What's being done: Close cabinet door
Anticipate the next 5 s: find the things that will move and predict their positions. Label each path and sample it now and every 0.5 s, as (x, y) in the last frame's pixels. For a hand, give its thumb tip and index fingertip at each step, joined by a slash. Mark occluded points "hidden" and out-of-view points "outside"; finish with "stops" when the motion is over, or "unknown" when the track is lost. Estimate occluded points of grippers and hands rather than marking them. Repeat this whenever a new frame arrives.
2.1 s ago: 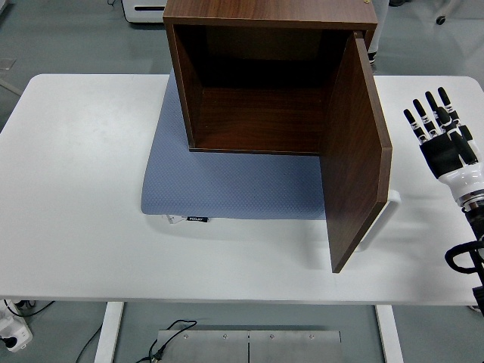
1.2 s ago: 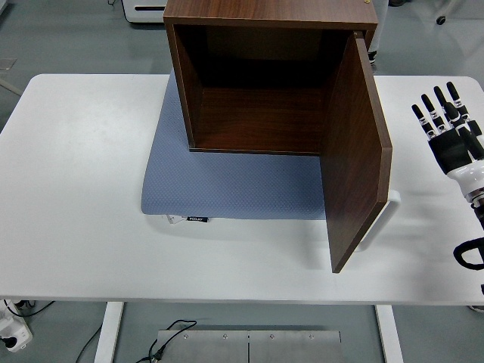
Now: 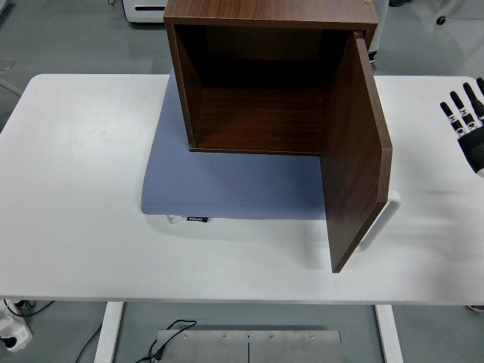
black and white robot hand: (475, 101)/(479, 79) (482, 118)/(482, 86) (482, 144)/(482, 104) (482, 175)/(482, 130) (482, 208)/(482, 161) (482, 231)/(476, 183) (467, 235)/(456, 185) (439, 231)/(433, 180) (416, 225)/(408, 169) (392, 223)/(389, 168) (376, 217)/(372, 159)

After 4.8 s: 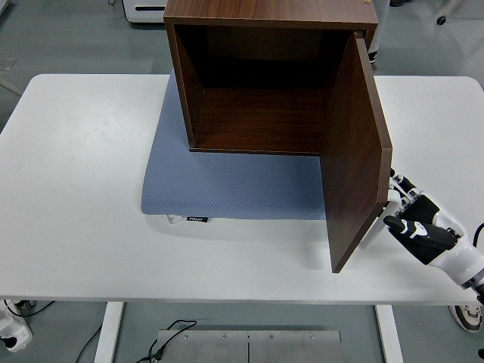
wooden cabinet door with white handle: (355, 154) (337, 152) (313, 146) (292, 134) (278, 122) (271, 111) (268, 103) (267, 95) (267, 91) stops
black and white robot hand: (385, 219)/(384, 166) (365, 213)/(355, 151) (343, 204)/(326, 138) (316, 196)/(296, 129) (287, 188)/(264, 121) (267, 168)/(245, 107) (249, 149)/(230, 94) (239, 133)/(223, 85) (245, 123)/(233, 82) (251, 112)/(240, 75) (258, 101)/(247, 68)

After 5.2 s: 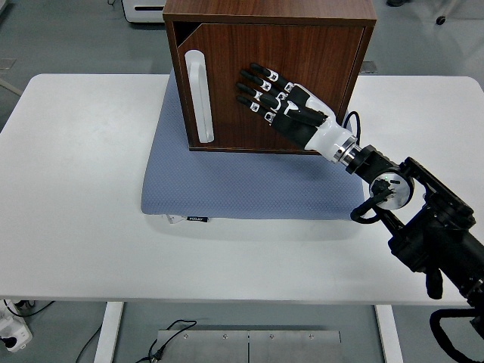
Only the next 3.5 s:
black and white robot hand: (260, 97)/(250, 65) (258, 114)/(247, 77) (289, 135)/(277, 94) (364, 144)/(357, 102) (417, 142)/(414, 105) (443, 141)/(441, 114) (454, 126)/(453, 107) (451, 107)/(450, 88)

